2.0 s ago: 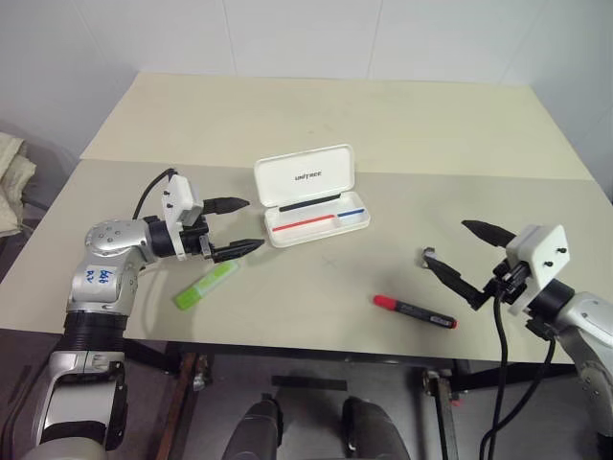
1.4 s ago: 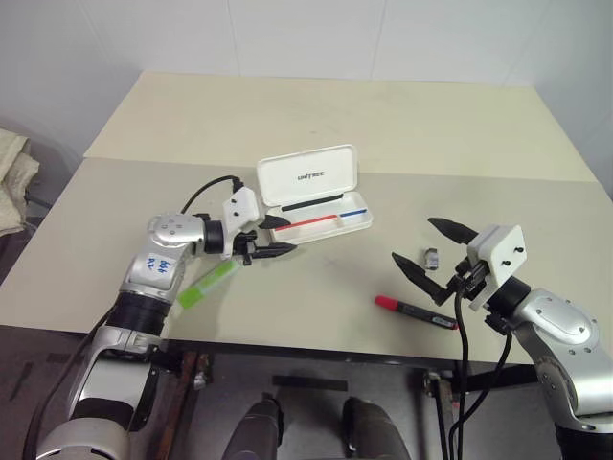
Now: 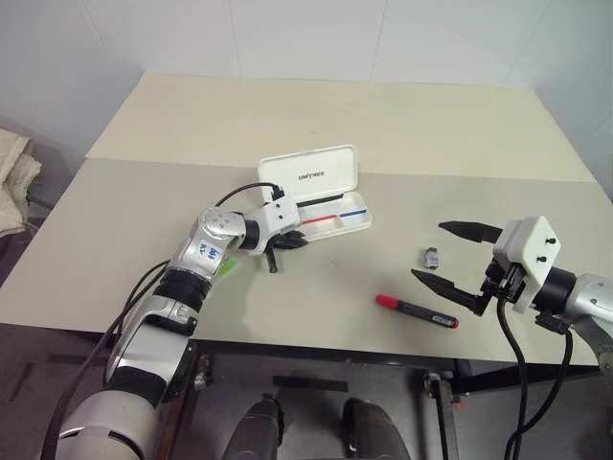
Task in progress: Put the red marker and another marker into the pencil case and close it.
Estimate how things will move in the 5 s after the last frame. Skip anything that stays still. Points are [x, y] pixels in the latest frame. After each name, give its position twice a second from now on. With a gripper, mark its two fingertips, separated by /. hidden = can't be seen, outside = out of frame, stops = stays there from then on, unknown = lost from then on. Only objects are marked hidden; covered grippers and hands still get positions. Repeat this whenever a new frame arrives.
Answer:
white pencil case: [314, 196] [322, 215] [328, 234] [331, 235] [334, 237] [334, 237] [334, 237] [331, 231] [323, 224] [323, 225] [316, 231]
black marker with red cap: [417, 311] [417, 311] [417, 311] [417, 311] [417, 311] [417, 311] [417, 311] [415, 308] [407, 260] [365, 236] [324, 242]
green highlighter: [210, 283] [210, 283] [210, 283] [210, 283] [210, 283] [209, 283] [207, 284] [207, 284] [204, 285] [200, 287] [192, 290]
left gripper: [305, 235]/[308, 242] [304, 255]/[306, 263] [302, 274]/[304, 282] [305, 270]/[304, 294] [309, 265]/[305, 306] [302, 250]/[296, 296] [275, 235]/[269, 284] [273, 231]/[268, 279] [274, 229]/[271, 277] [272, 231]/[271, 278] [265, 234]/[267, 282]
right gripper: [438, 225]/[411, 269] [436, 225]/[408, 269] [432, 226]/[404, 269] [430, 230]/[403, 272] [428, 233]/[402, 275] [431, 282]/[411, 318] [418, 299]/[406, 321] [415, 301]/[409, 311] [408, 252]/[403, 265] [362, 228]/[359, 240] [322, 235]/[320, 247]

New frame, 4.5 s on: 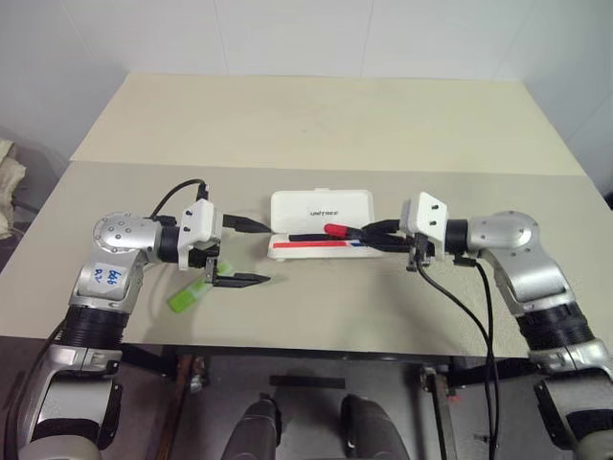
black marker with red cap: [365, 236] [324, 242] [314, 251] [314, 252] [314, 253] [314, 253] [324, 254] stops
green highlighter: [200, 287] [192, 290] [190, 290] [190, 290] [190, 290] [190, 290] [200, 286] [211, 277] [249, 245] [313, 255] [317, 264]
small grey eraser: hidden hidden hidden hidden hidden [413, 253] [421, 256] stops
left gripper: [272, 231]/[271, 278] [265, 234]/[267, 282] [260, 235]/[263, 282] [259, 233]/[263, 281] [256, 233]/[261, 280] [188, 245]/[207, 284] [176, 283]/[202, 310] [194, 283]/[206, 294] [231, 246]/[240, 263] [295, 248]/[298, 266] [297, 254]/[301, 273]
right gripper: [362, 228]/[359, 240] [322, 235]/[320, 247] [310, 243]/[309, 254] [311, 233]/[310, 255] [306, 221]/[305, 269] [359, 245]/[351, 295] [380, 240]/[374, 293] [376, 234]/[369, 288] [379, 235]/[370, 287] [391, 240]/[374, 292] [401, 240]/[378, 290]

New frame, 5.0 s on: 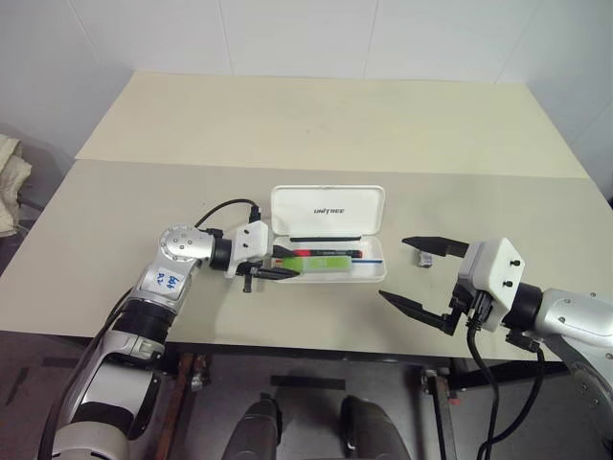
white pencil case: [328, 235] [328, 235] [329, 234] [322, 234] [321, 234] [319, 234] [318, 234] [316, 233] [314, 233] [318, 233] [321, 234]
black marker with red cap: [327, 254] [327, 254] [329, 254] [321, 253] [320, 253] [319, 253] [318, 253] [316, 253] [314, 253] [317, 253] [320, 253]
green highlighter: [317, 264] [315, 269] [315, 268] [308, 268] [307, 268] [306, 268] [304, 268] [302, 268] [301, 268] [305, 268] [308, 268]
small grey eraser: [425, 258] [425, 258] [425, 258] [419, 254] [421, 242] [424, 230] [393, 239] [370, 253] [351, 264] [354, 264] [356, 265]
left gripper: [297, 254]/[301, 273] [301, 243]/[302, 287] [309, 238]/[308, 285] [299, 220]/[301, 270] [298, 220]/[302, 270] [298, 220]/[303, 269] [295, 221]/[301, 270] [290, 224]/[297, 272] [285, 226]/[293, 274] [278, 230]/[283, 260] [271, 234]/[273, 245]
right gripper: [401, 240]/[378, 290] [401, 236]/[378, 286] [447, 236]/[404, 257] [424, 252]/[410, 245] [423, 237]/[412, 236] [422, 222]/[413, 227] [385, 229]/[380, 240] [357, 241]/[355, 257] [336, 245]/[334, 275] [364, 234]/[357, 272] [393, 222]/[380, 268]

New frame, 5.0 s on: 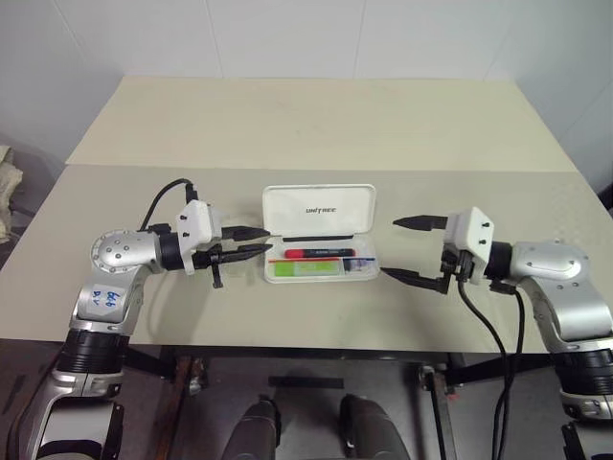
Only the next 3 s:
white pencil case: [321, 234] [323, 234] [325, 235] [328, 236] [327, 257] stops
left gripper: [271, 234]/[273, 245] [272, 222]/[273, 226] [274, 203]/[276, 207] [276, 184]/[279, 188] [309, 232]/[310, 236] [324, 253]/[325, 258] [324, 254]/[326, 259]
right gripper: [393, 222]/[380, 268] [399, 219]/[384, 264] [403, 218]/[386, 263] [406, 217]/[387, 263] stops

